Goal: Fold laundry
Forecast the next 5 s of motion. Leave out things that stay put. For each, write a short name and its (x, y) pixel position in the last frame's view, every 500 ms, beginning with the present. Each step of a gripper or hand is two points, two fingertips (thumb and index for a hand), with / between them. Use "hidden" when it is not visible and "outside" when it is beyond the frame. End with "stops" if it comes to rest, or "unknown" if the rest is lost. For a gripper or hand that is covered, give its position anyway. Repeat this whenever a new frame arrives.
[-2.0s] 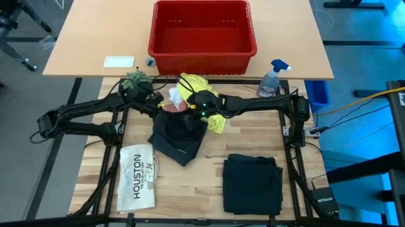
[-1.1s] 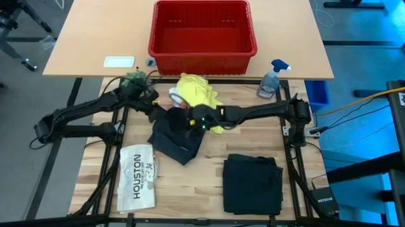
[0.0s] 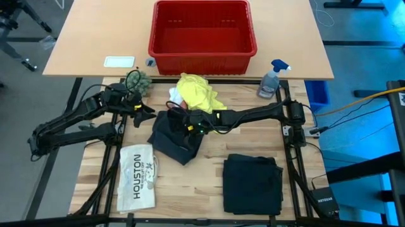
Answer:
robot's left gripper: (155, 112)/(156, 116) (155, 111)/(156, 115) (155, 110)/(157, 114) (157, 111)/(159, 116) (164, 111)/(167, 115) (170, 113)/(172, 118) (169, 111)/(171, 115) (163, 103)/(165, 108) (160, 106)/(161, 111) stops
robot's right gripper: (180, 137)/(183, 130) (181, 131)/(181, 131) (185, 115)/(185, 115) (186, 112)/(189, 109) (181, 109)/(188, 103) (182, 116)/(186, 113) (187, 121)/(187, 121) (177, 114)/(182, 110) (172, 113)/(177, 110) stops

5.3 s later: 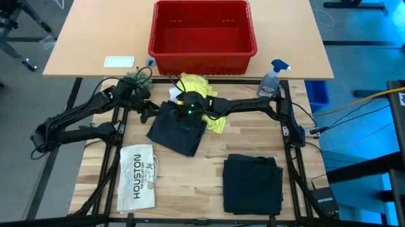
robot's left gripper: (160, 109)/(162, 114) (161, 115)/(161, 120) (161, 118)/(160, 123) stops

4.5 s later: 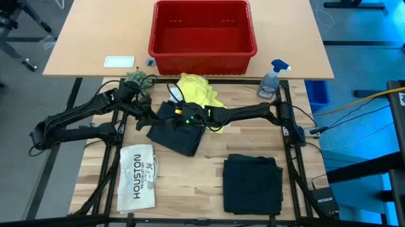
folded dark navy shorts: (177, 129) (177, 129) (177, 129) (177, 129) (177, 129) (177, 129) (177, 129) (180, 130) (182, 134) (181, 137) (178, 133)
robot's left gripper: (160, 120)/(160, 124) (160, 120)/(160, 124) (160, 120)/(160, 124) (160, 120)/(160, 124) (157, 124)/(156, 129) (152, 121)/(154, 125) (154, 119)/(160, 122) (157, 125)/(163, 128) (164, 134)/(164, 135) (166, 132)/(166, 132) (166, 129)/(166, 129)
robot's right gripper: (162, 121)/(166, 118) (162, 121)/(166, 118) (162, 121)/(166, 118) (162, 121)/(166, 118) (165, 125)/(170, 122) (178, 129)/(183, 126) (188, 115)/(194, 110) (196, 106)/(201, 101) (193, 107)/(197, 102) (190, 109)/(196, 106) (186, 106)/(193, 103)

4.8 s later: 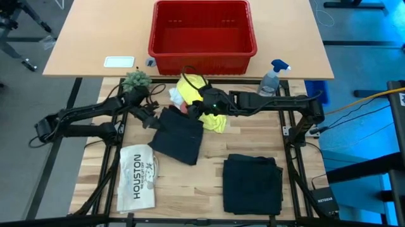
folded dark navy shorts: (178, 136) (177, 128) (179, 122) (204, 120) (236, 130) (253, 155) (257, 179) (257, 189) (256, 195) (253, 197) (251, 190)
robot's left gripper: (165, 130)/(165, 130) (168, 124)/(167, 124) (169, 117)/(169, 117) (199, 110)/(199, 110) (233, 133)/(233, 133) (252, 159)/(252, 159) (258, 181)/(258, 181) (265, 160)/(265, 160) (247, 208)/(247, 208) (235, 189)/(235, 189) (235, 177)/(235, 177)
robot's right gripper: (187, 107)/(193, 103) (187, 101)/(192, 97) (191, 90)/(196, 87) (195, 83)/(198, 79) (223, 69)/(223, 66) (225, 69)/(225, 66) (224, 71)/(225, 68) (226, 67)/(226, 64) (220, 85)/(223, 81) (228, 115)/(233, 111) (240, 165)/(246, 159)

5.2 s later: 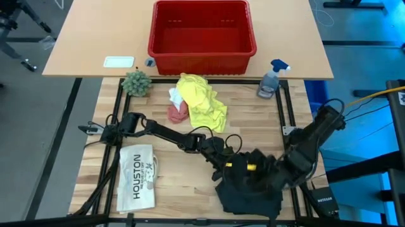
robot's left gripper: (235, 177)/(235, 177) (234, 178)/(234, 179) (224, 171)/(223, 174) (217, 155)/(215, 159) (220, 157)/(217, 161) (224, 170)/(221, 173) (230, 175)/(230, 175) (230, 173)/(230, 173) (230, 167)/(230, 167) (220, 156)/(220, 156) (211, 154)/(211, 154)
robot's right gripper: (243, 179)/(249, 174) (248, 185)/(255, 180) (248, 185)/(256, 180) (245, 184)/(252, 180) (248, 173)/(255, 168) (256, 182)/(260, 180) (254, 195)/(254, 195) (254, 202)/(254, 202) (252, 198)/(252, 198) (254, 183)/(254, 183) (243, 174)/(243, 174)

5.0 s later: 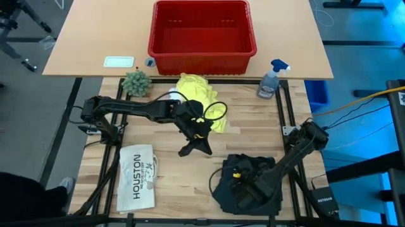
human hand: outside outside (6, 55)/(9, 35) (24, 46)/(30, 36) (37, 40)/(44, 38) (28, 48)/(34, 46) (32, 52)/(39, 50) outside (44, 57)/(50, 52) outside outside
robot's left gripper: (211, 154)/(211, 154) (204, 159)/(204, 159) (204, 158)/(204, 158) (202, 148)/(202, 148) (199, 142)/(199, 142) (193, 124)/(193, 124) (187, 112)/(187, 112) (186, 107)/(186, 107) (185, 105)/(185, 105) stops
robot's right gripper: (243, 174)/(243, 174) (243, 172)/(243, 172) (240, 171)/(240, 171) (241, 165)/(242, 165) (232, 152)/(239, 149) (218, 127)/(225, 124) (217, 112)/(224, 109) (213, 115)/(219, 110) (211, 113)/(216, 109) stops

